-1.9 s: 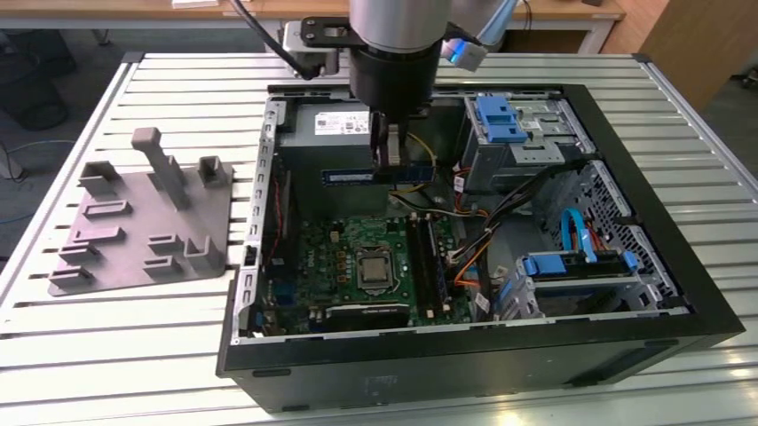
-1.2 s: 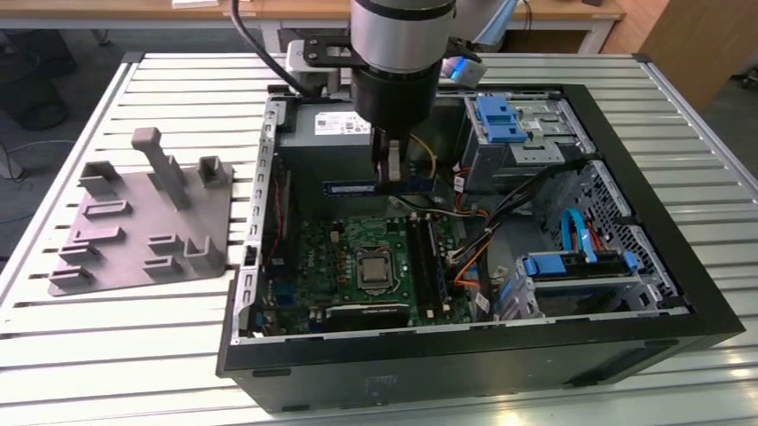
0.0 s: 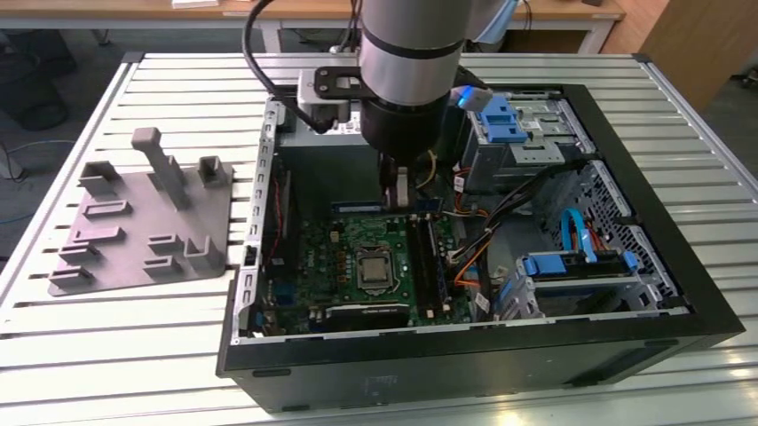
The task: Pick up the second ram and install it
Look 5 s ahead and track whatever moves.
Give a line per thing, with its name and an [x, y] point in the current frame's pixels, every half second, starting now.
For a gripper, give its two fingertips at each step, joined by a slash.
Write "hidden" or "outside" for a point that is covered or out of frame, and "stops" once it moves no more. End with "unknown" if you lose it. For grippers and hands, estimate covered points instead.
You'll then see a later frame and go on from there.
blue RAM stick: [387, 207] [388, 217] [390, 223] [392, 224] [395, 225] stops
gripper: [390, 213]/[390, 216] [391, 222]/[391, 225] [394, 231]/[395, 233] [400, 233]/[401, 236] stops

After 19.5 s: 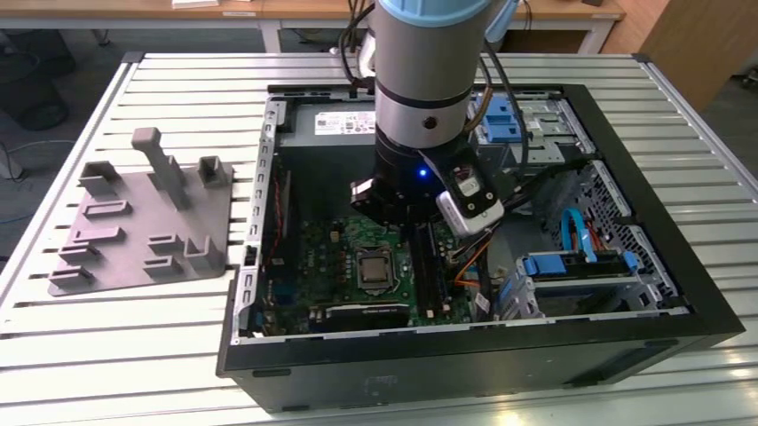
blue RAM stick: [412, 233] [412, 234] [412, 234] [411, 235] [411, 235] [411, 237] [410, 239] [410, 241] [410, 243] stops

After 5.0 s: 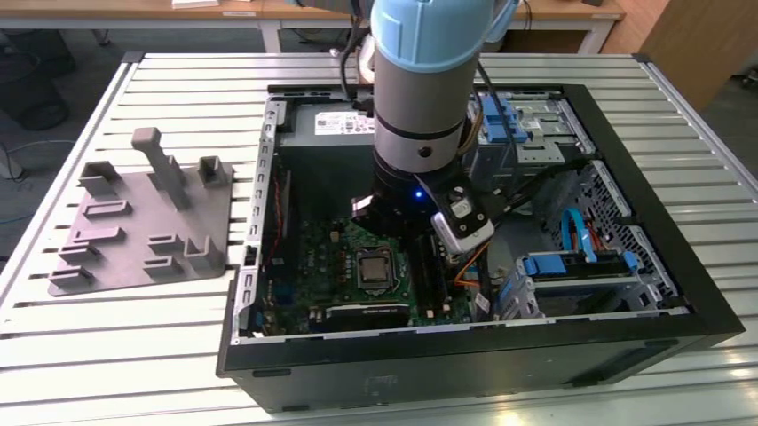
blue RAM stick: [409, 248] [408, 251] [408, 254] [408, 256] [407, 258] [408, 255] [410, 253] [411, 250] [422, 251] stops

